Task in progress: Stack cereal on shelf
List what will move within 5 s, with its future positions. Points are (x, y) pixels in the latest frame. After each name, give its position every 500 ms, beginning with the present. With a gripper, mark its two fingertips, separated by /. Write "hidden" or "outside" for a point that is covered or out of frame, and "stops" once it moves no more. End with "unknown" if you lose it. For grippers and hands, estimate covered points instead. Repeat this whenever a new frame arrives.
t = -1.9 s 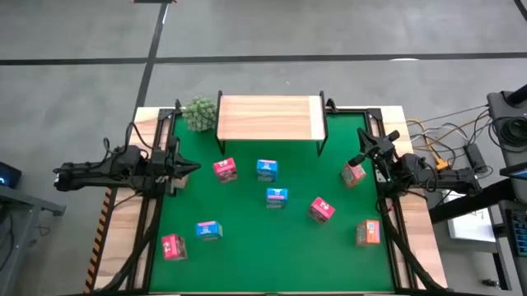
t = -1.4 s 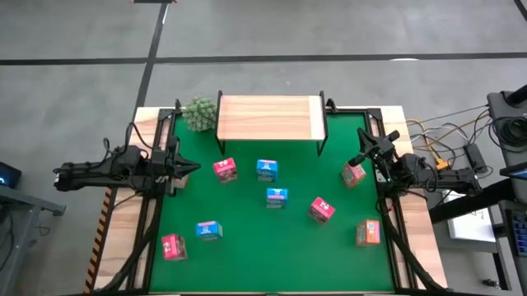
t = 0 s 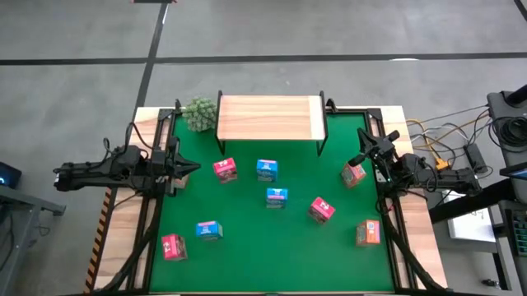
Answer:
robot's left gripper: (202, 166)/(202, 166) (202, 166)/(202, 166) (202, 166)/(202, 166) (186, 152)/(186, 152) (189, 153)/(189, 153) (216, 153)/(216, 153) (256, 167)/(256, 167) (272, 177)/(272, 177) (276, 185)/(276, 191) (278, 186)/(278, 199) (276, 185)/(276, 199)
robot's right gripper: (353, 131)/(353, 131) (353, 131)/(353, 131) (353, 131)/(353, 131) (354, 130)/(354, 130) (352, 131)/(352, 131) (360, 127)/(360, 127) (367, 126)/(367, 126) stops

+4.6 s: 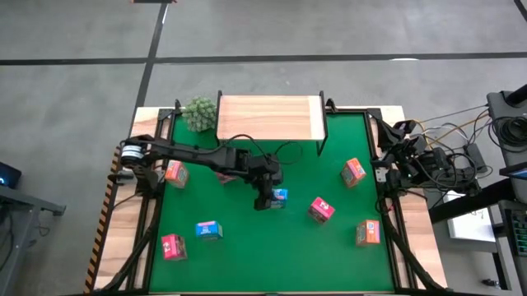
blue cereal box: (277, 198) (277, 198) (277, 199) (277, 199) (273, 192) (263, 158) (251, 125) (239, 103) (233, 93) stops
robot's left gripper: (278, 186)/(277, 199) (277, 185)/(277, 199) (279, 190)/(279, 202) (279, 192)/(279, 199) (278, 186)/(276, 194) (263, 155)/(260, 162) (244, 94)/(244, 101) (235, 84)/(235, 90) (233, 84)/(234, 89) stops

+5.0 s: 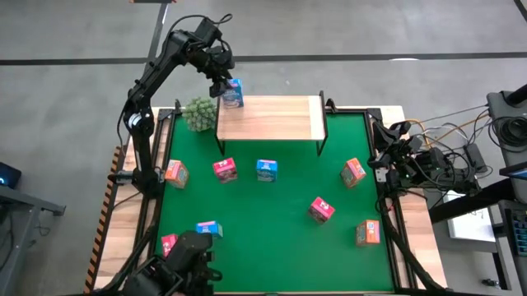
robot's left gripper: (231, 80)/(232, 89) (232, 76)/(233, 84) (244, 98)/(245, 105) (240, 116)/(240, 118) (230, 105)/(230, 107) (226, 100)/(226, 102) (230, 107)/(230, 109) (251, 145)/(251, 147) (242, 150)/(242, 152) stops
robot's right gripper: (364, 125)/(364, 125) (364, 125)/(364, 125) (364, 125)/(364, 125) (362, 126)/(362, 126) (363, 126)/(363, 126) (363, 125)/(363, 125) (363, 125)/(363, 125) (351, 137)/(351, 137) (330, 140)/(330, 140) (311, 162)/(311, 162) (321, 188)/(321, 188)

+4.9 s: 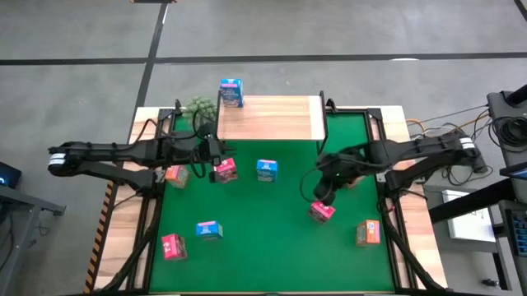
pink cereal box: (321, 210) (321, 210) (321, 210) (320, 210) (320, 210) (314, 203) (289, 170) (276, 124) (272, 109) (271, 104) (270, 101)
robot's right gripper: (316, 188)/(316, 188) (314, 191)/(316, 189) (319, 210)/(328, 198) (318, 217)/(326, 204) (318, 213)/(322, 206) (316, 208)/(319, 202) (298, 169)/(302, 163) (284, 121)/(287, 115) (276, 105)/(279, 97) (273, 106)/(277, 93) (273, 102)/(279, 90)

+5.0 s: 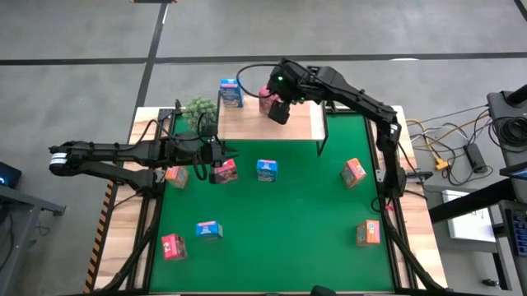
robot's left gripper: (238, 151)/(238, 154) (238, 152)/(238, 154) (238, 152)/(238, 154) (238, 152)/(238, 154) (238, 152)/(238, 154) (238, 152)/(238, 154) (238, 152)/(238, 154) (238, 152)/(238, 154) (238, 152)/(238, 154) (237, 153)/(237, 155) (227, 163)/(228, 165)
robot's right gripper: (273, 102)/(279, 90) (266, 114)/(268, 109) (272, 112)/(272, 112) (273, 108)/(273, 108) (272, 104)/(272, 104) (267, 103)/(267, 103) (268, 101)/(268, 101) (269, 101)/(269, 101) (268, 117)/(268, 117) (281, 149)/(281, 149) (291, 150)/(291, 150)

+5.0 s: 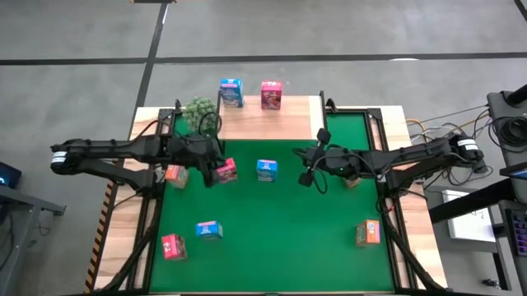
pink cereal box: (226, 170) (226, 170) (226, 170) (226, 171) (227, 173) (230, 171) (246, 157) (260, 132) (268, 120) stops
robot's left gripper: (227, 163)/(228, 165) (225, 165)/(227, 174) (225, 159)/(228, 172) (222, 160)/(226, 172) (223, 163)/(226, 172) (227, 166)/(228, 174) (241, 154)/(241, 164) (251, 119)/(253, 129) (261, 113)/(263, 123) stops

